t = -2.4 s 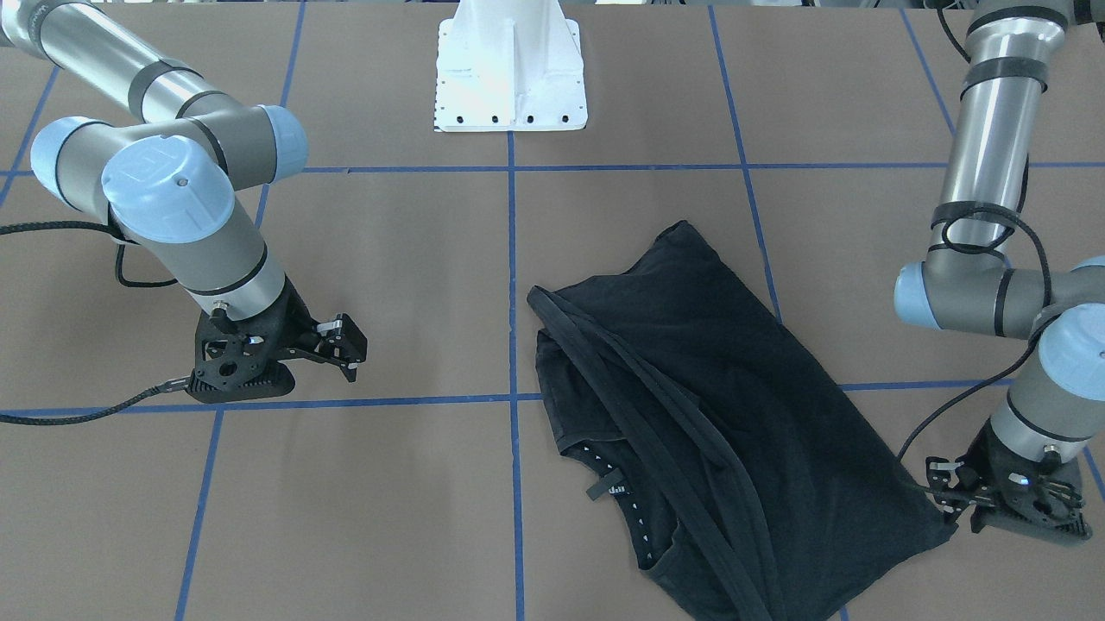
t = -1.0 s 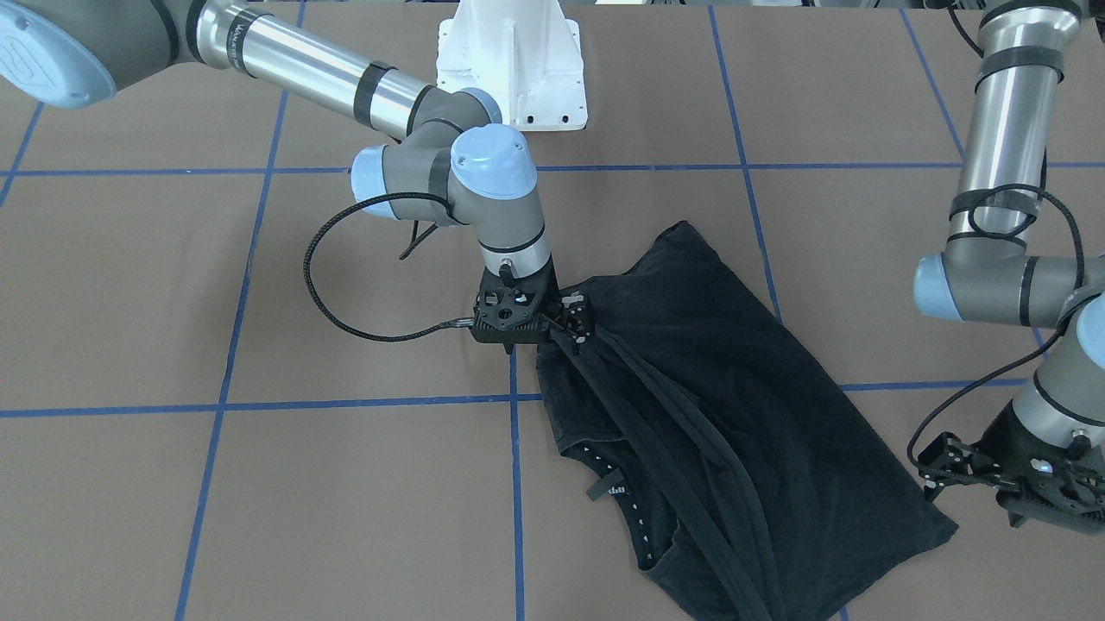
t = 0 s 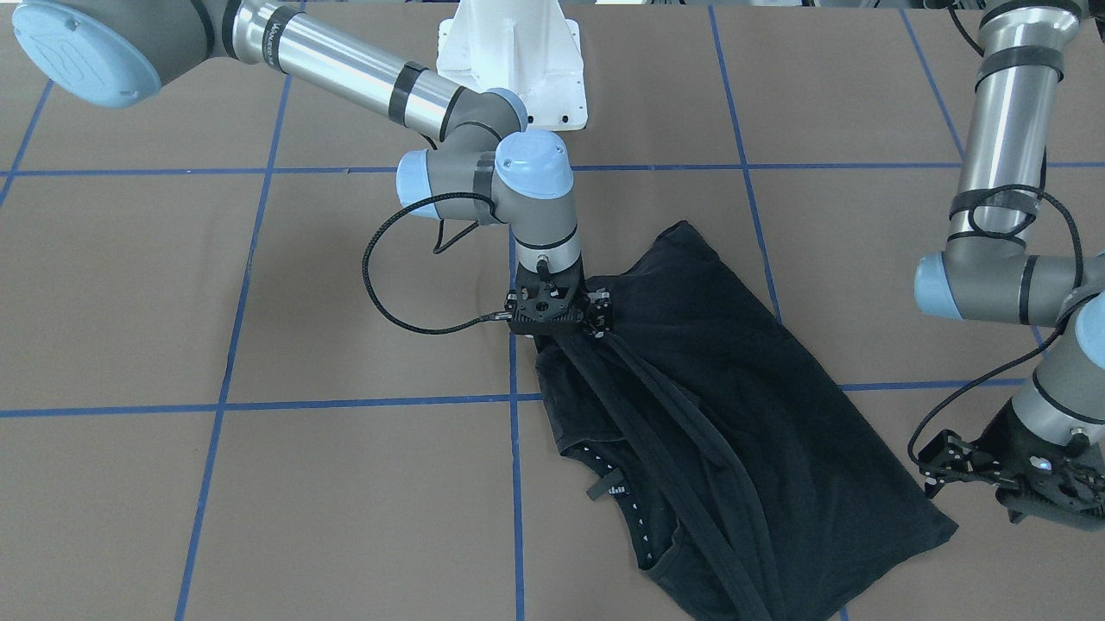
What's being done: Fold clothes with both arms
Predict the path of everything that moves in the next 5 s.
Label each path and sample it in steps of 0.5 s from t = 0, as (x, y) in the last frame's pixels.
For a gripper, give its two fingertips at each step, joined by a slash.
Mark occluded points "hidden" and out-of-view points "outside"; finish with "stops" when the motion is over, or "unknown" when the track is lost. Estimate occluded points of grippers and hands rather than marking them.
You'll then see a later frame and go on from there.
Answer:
black shirt: (722, 431) (722, 431) (709, 418) (676, 381) (642, 344) (630, 331) stops
robot's right gripper: (592, 346)/(542, 346) (580, 349)/(553, 349) (568, 340)/(566, 340) (546, 260)/(544, 261) (526, 205)/(524, 205) (525, 197)/(522, 197) (529, 204)/(484, 209) (586, 240)/(527, 249) (630, 284)/(576, 290) (614, 305)/(580, 310) (605, 309)/(584, 313)

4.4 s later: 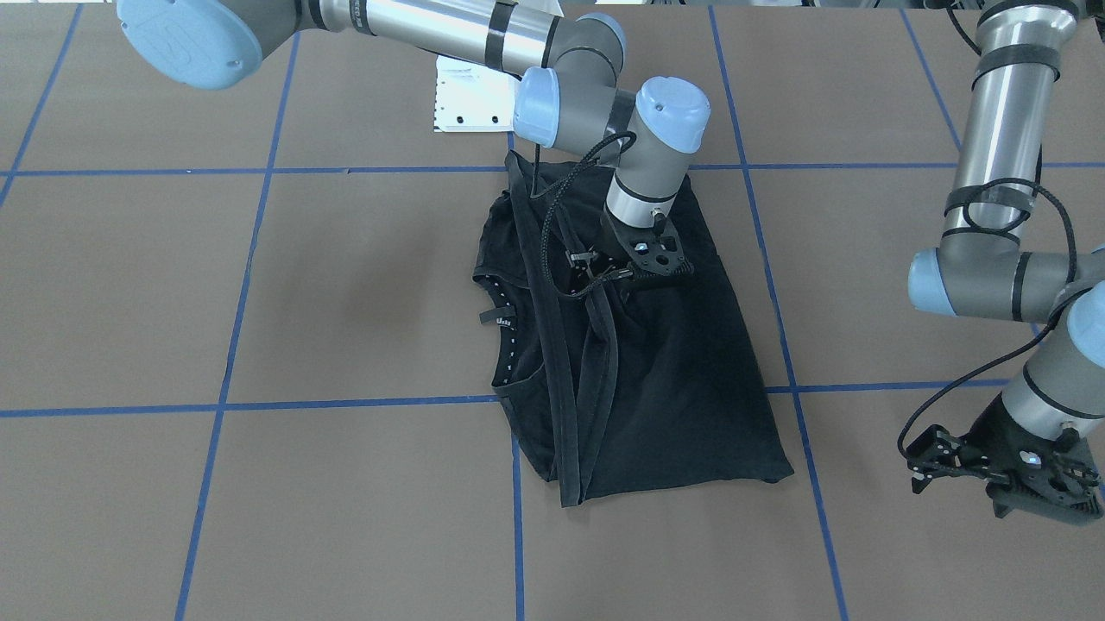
robot's right gripper: (621, 300)/(579, 306) (609, 308)/(581, 312) (596, 312)/(593, 313) (583, 327)/(583, 327) (525, 321)/(524, 321) (507, 313)/(485, 318) (544, 294)/(484, 306) (565, 229)/(509, 234) (558, 223)/(508, 227) (550, 226)/(502, 232) (535, 219)/(488, 228)

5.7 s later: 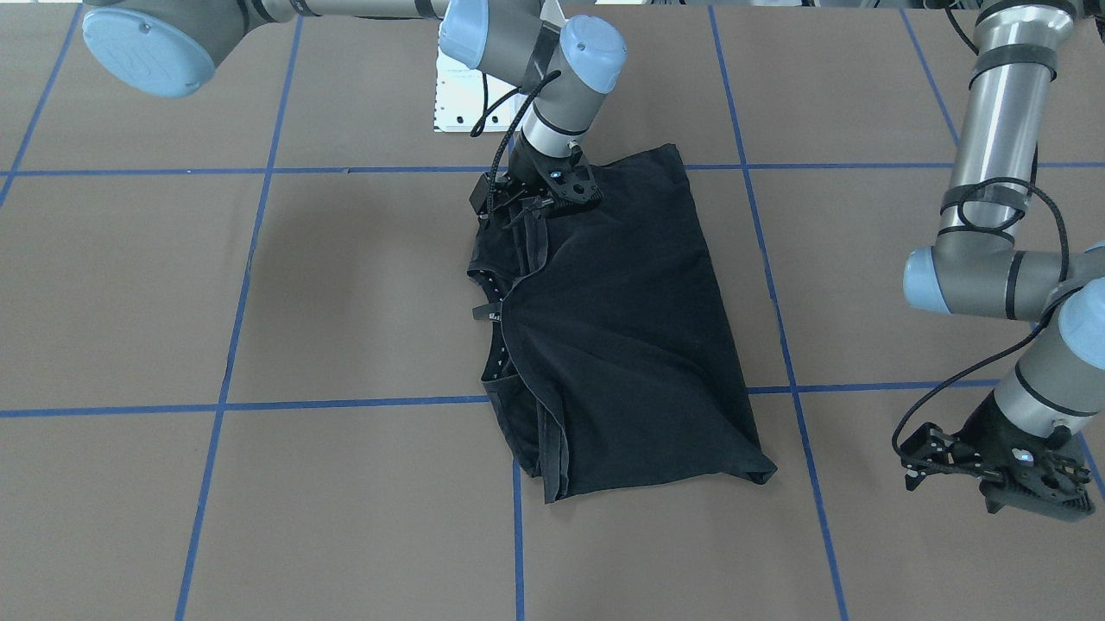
robot's right gripper: (531, 215)/(483, 225) (562, 234)/(514, 238) (545, 238)/(515, 240) (534, 236)/(513, 238) (527, 231)/(512, 232) (518, 231)/(518, 231) (486, 228)/(485, 228) (480, 217)/(464, 219) (510, 198)/(460, 204) (528, 190)/(476, 192) (535, 203)/(483, 204)

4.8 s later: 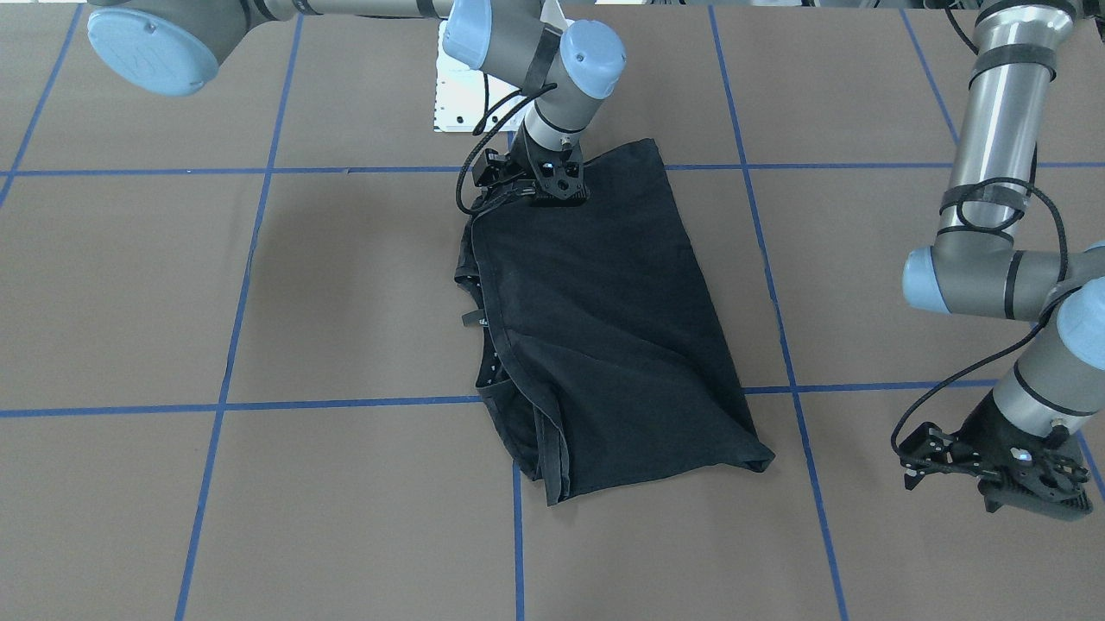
robot's left gripper: (985, 507)/(910, 485) (985, 507)/(910, 485) (984, 508)/(909, 485) (968, 502)/(894, 481) (899, 446)/(834, 434) (808, 331)/(754, 320) (740, 226)/(694, 218) (686, 174)/(645, 172) (676, 155)/(636, 155) (665, 154)/(635, 154) (649, 155)/(645, 155)
robot's right gripper: (537, 196)/(486, 196) (525, 210)/(474, 213) (498, 201)/(447, 206) (474, 204)/(418, 209) (484, 239)/(421, 244) (446, 233)/(384, 239) (440, 222)/(383, 221) (448, 211)/(392, 211) (450, 209)/(394, 208) stops

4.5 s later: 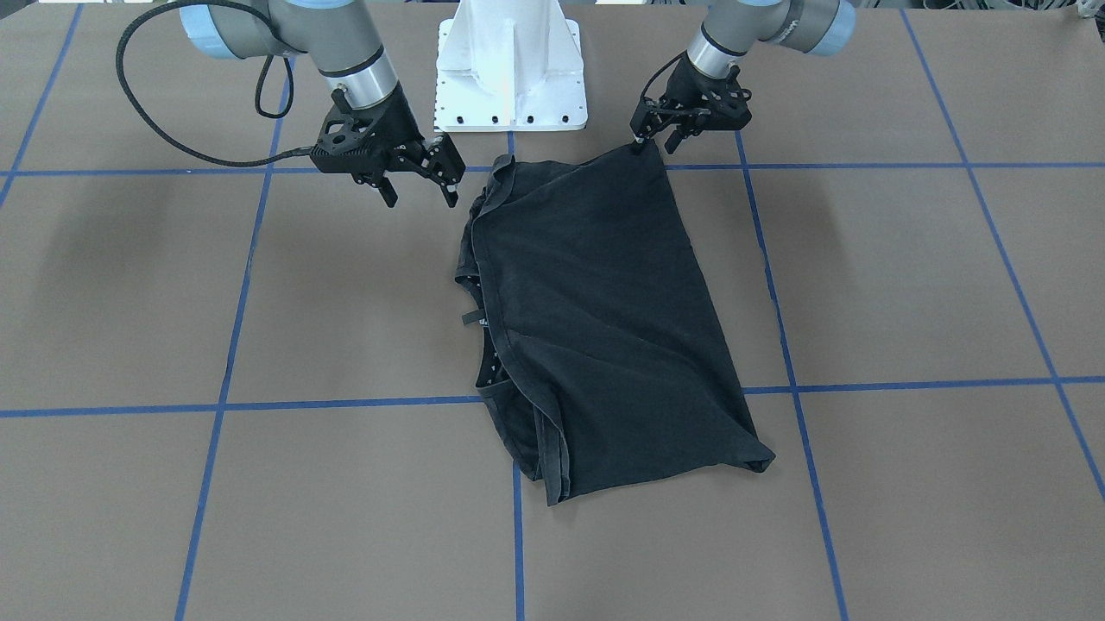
black shirt: (604, 326) (604, 326) (604, 326) (604, 326) (604, 326) (604, 326) (604, 325) (596, 313) (555, 255) (538, 236) (543, 256)
robot's left gripper: (665, 154)/(635, 154) (649, 155)/(645, 155) (647, 153)/(645, 153) (645, 150)/(643, 150) (644, 149)/(643, 149) (644, 149)/(643, 149) (644, 149)/(643, 149) (639, 134)/(638, 134) (625, 68)/(624, 68) (627, 54)/(626, 54) (620, 123)/(618, 123)
robot's right gripper: (452, 205)/(396, 205) (454, 201)/(398, 202) (470, 194)/(416, 194) (503, 211)/(453, 207) (509, 214)/(461, 209) (505, 212)/(466, 207) (490, 210)/(484, 209) (478, 201)/(475, 201) (444, 133)/(441, 132) (427, 113)/(425, 113) (461, 174)/(458, 174)

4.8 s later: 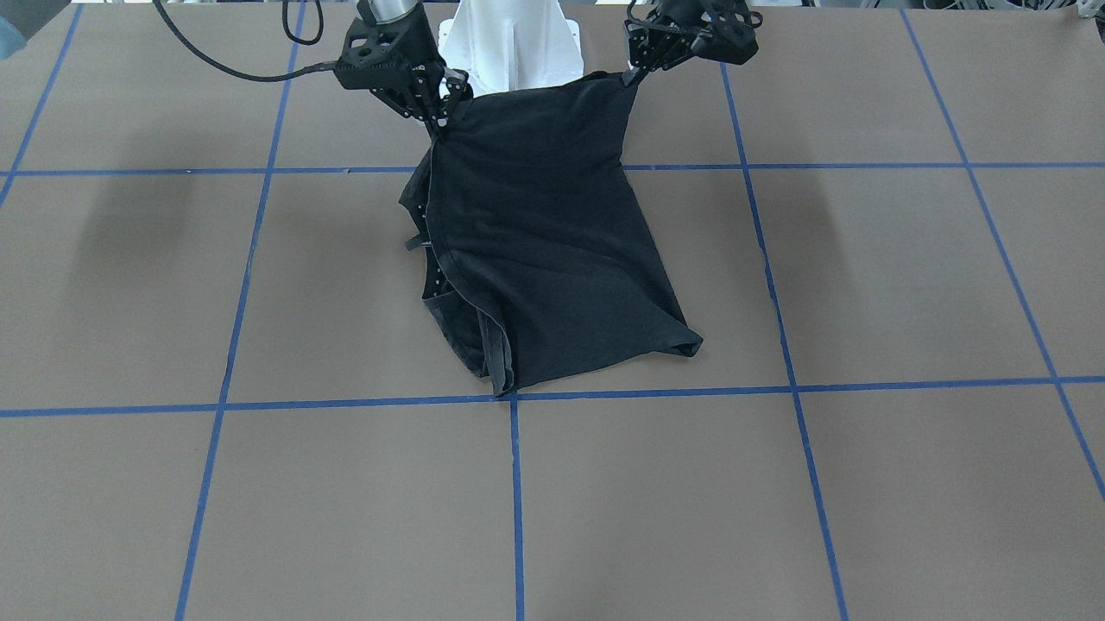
black shirt: (539, 242) (548, 272) (556, 302) (561, 322) (561, 336) stops
robot's left gripper: (627, 85)/(626, 85) (625, 161)/(623, 161) (655, 251)/(653, 252) (678, 318)/(676, 319) (705, 348)/(689, 349) (761, 351)/(698, 345) stops
robot's right gripper: (442, 139)/(439, 139) (472, 216)/(469, 215) (484, 290)/(481, 289) (492, 349)/(488, 348) (483, 389)/(478, 388) (520, 386)/(456, 376) (552, 333)/(493, 328) (516, 328)/(511, 328) (501, 348)/(501, 348) (484, 392)/(484, 392) (530, 367)/(514, 368)

